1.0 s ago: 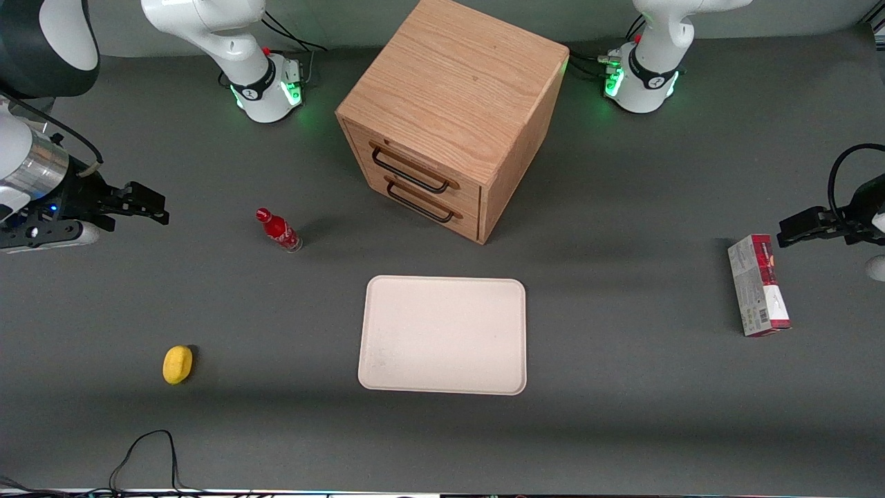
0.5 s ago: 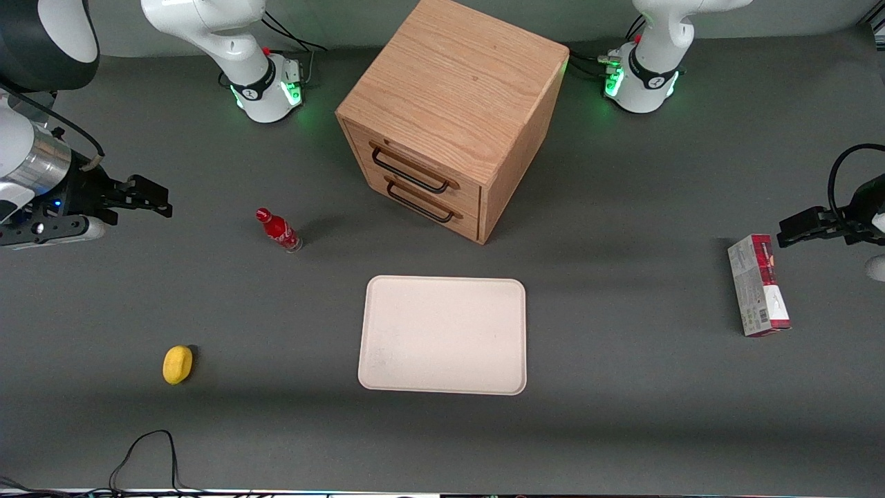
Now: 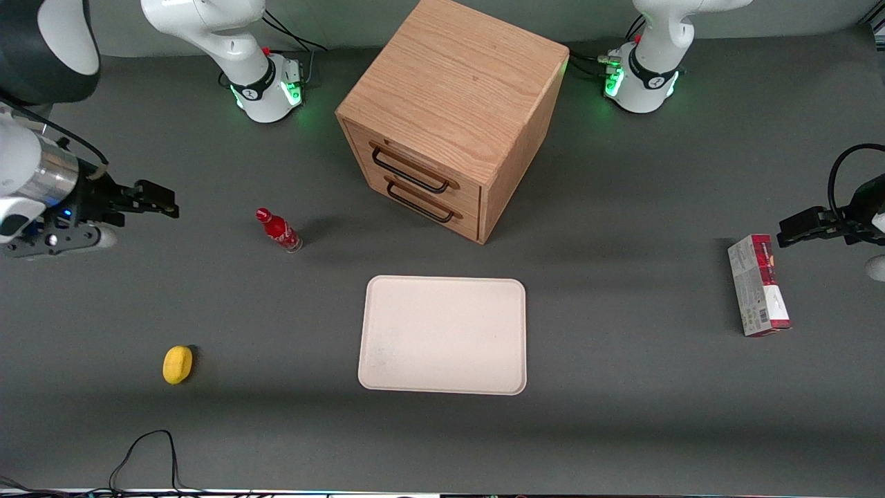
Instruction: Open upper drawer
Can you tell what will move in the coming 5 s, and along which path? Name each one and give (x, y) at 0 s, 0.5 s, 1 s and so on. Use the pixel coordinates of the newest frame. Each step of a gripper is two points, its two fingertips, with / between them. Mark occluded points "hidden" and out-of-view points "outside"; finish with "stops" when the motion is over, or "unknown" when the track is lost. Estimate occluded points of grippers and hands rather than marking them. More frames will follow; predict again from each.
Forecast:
wooden upper drawer with black handle: (447, 115) (447, 115) (447, 115) (447, 115) (447, 115) (445, 117) (440, 125) (435, 132) (424, 148) (407, 174) (393, 194)
gripper: (125, 221)/(175, 213) (212, 231)/(258, 214) (315, 226)/(353, 195) (362, 218)/(392, 182) (387, 211)/(413, 175) (388, 213)/(414, 178) (386, 213)/(412, 179) (384, 218)/(409, 184) (356, 250)/(384, 217) (334, 276)/(363, 243) (321, 300)/(352, 267)

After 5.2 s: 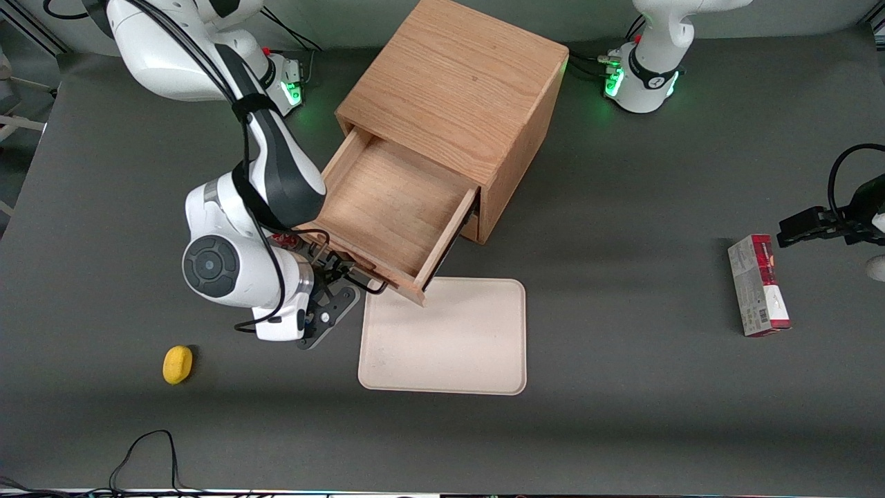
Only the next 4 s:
wooden upper drawer with black handle: (389, 201) (381, 215) (377, 219) stops
gripper: (319, 307)/(349, 274) (304, 324)/(335, 291) (301, 329)/(332, 296) (298, 328)/(330, 295) (260, 304)/(293, 268) (173, 277)/(214, 251) (157, 273)/(203, 259) (121, 239)/(168, 228) (125, 230)/(175, 219)

